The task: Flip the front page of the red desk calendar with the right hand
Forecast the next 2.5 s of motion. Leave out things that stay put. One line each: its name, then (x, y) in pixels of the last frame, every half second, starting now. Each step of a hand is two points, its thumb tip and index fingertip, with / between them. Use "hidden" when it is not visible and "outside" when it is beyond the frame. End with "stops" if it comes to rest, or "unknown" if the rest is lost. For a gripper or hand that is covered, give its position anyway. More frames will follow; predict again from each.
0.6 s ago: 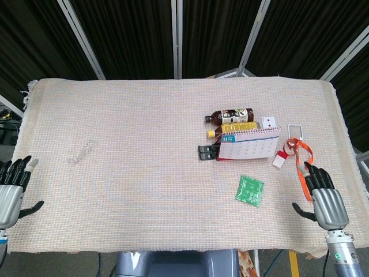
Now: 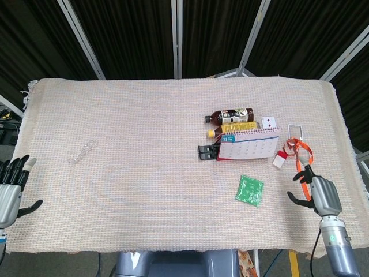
red desk calendar: (248, 145) (248, 145) (248, 146) (248, 149) (248, 143) (252, 130)
right robot hand: (288, 193)/(300, 158) (277, 177)/(290, 149) (274, 172)/(285, 148) (261, 172)/(272, 150) (253, 167)/(264, 144) (252, 144)/(255, 119)

